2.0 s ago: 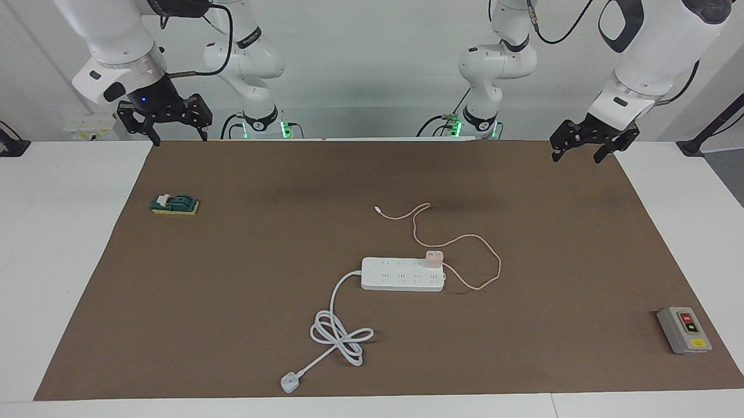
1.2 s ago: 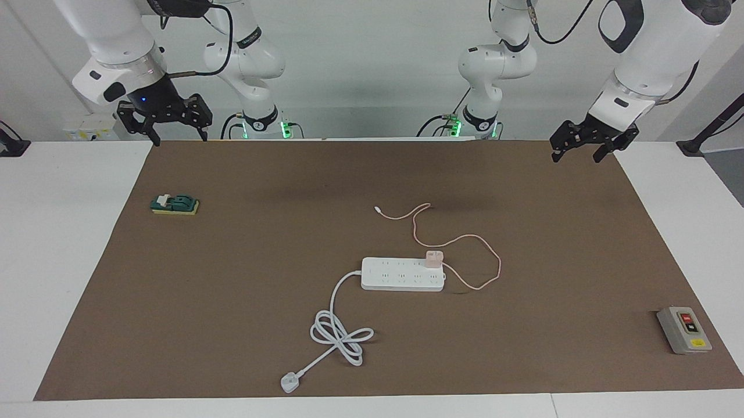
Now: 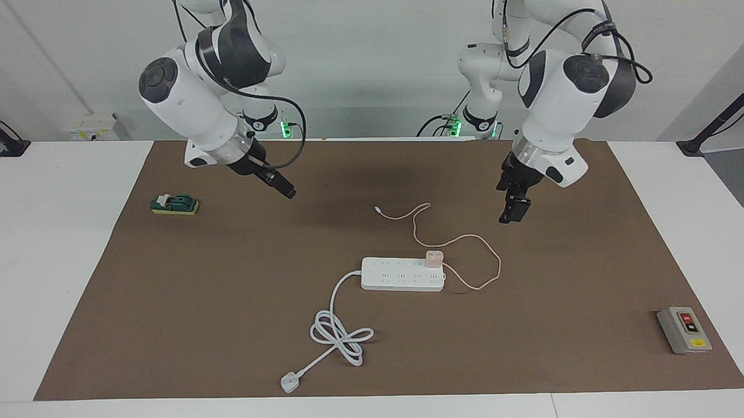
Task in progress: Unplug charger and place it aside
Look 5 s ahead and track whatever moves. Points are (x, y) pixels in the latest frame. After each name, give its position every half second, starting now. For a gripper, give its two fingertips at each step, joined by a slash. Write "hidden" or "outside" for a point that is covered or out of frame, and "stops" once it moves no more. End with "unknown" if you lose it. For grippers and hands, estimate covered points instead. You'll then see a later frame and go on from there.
robot's left gripper: (507, 220)/(504, 190) (472, 241)/(465, 211) (453, 261)/(445, 230) (445, 274)/(437, 243) (433, 273)/(427, 243) (441, 278)/(436, 248) (440, 281)/(434, 251) (441, 281)/(436, 251) (438, 273)/(437, 258) stops
robot's right gripper: (267, 177)/(290, 194) (333, 201)/(341, 230) (370, 231)/(370, 262) (366, 247)/(367, 279) (371, 260)/(373, 291) (380, 255)/(384, 286) stops

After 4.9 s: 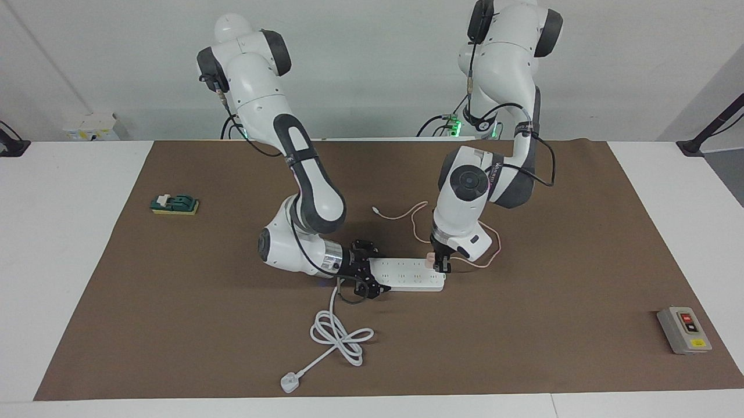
pink charger with cable: (435, 259) (438, 253) (453, 232) (479, 218) (517, 203) (549, 192) (543, 199) (534, 209) stops
robot's left gripper: (438, 268)/(437, 258) (441, 262)/(441, 252) (452, 240)/(455, 231) (477, 226)/(483, 218) (511, 209)/(520, 205) (546, 192)/(556, 191) (532, 203)/(542, 204) (528, 212)/(536, 213) (525, 213)/(539, 216) (554, 202)/(579, 209) (574, 184)/(603, 185)
robot's right gripper: (384, 259)/(388, 287) (383, 259)/(388, 287) (383, 259)/(388, 287) (384, 257)/(389, 286) (380, 251)/(384, 282) (349, 233)/(359, 262) (312, 203)/(333, 224) (238, 193)/(275, 195) (193, 157)/(236, 151) (177, 138)/(220, 134) (155, 139)/(199, 137)

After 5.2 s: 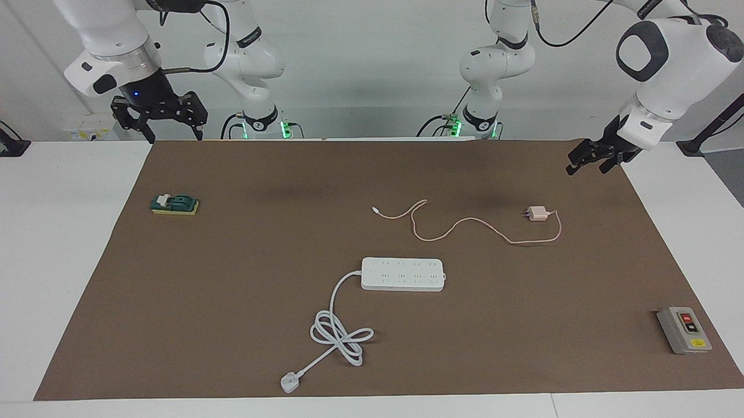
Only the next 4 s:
robot's left gripper: (572, 173)/(602, 171) (571, 165)/(604, 161) (570, 170)/(604, 166) (570, 170)/(604, 166) (561, 170)/(596, 168) (558, 170)/(594, 168) (561, 160)/(597, 158) (563, 163)/(600, 161) (565, 165)/(602, 163)

